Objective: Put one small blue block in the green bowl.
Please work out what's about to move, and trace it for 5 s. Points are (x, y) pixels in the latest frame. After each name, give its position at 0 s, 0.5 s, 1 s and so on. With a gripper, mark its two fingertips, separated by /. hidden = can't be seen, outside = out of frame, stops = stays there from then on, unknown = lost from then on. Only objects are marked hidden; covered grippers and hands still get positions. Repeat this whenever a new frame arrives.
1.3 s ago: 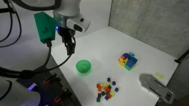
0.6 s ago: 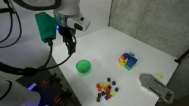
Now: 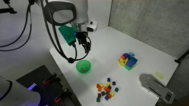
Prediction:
small blue block: (109, 79) (109, 79) (109, 79) (109, 79) (109, 79) (109, 79) (109, 79) (109, 79) (108, 79) (107, 75) (105, 72)
gripper: (86, 53)/(80, 45) (95, 61)/(89, 53) (103, 66)/(95, 60) (106, 66)/(98, 61) (105, 70)/(97, 65) (108, 74)/(100, 70) (112, 78)/(103, 74) (113, 79)/(104, 76) (111, 80)/(104, 78) (110, 78)/(107, 77) (106, 71)/(104, 70)

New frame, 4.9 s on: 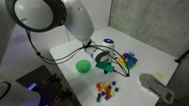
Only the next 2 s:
small blue block: (106, 72) (98, 71) (90, 69) (85, 68) (85, 68)
gripper: (107, 72)/(105, 71) (97, 66)/(94, 65) (88, 63)/(83, 60) (89, 62)/(82, 57) (94, 60)/(87, 54)

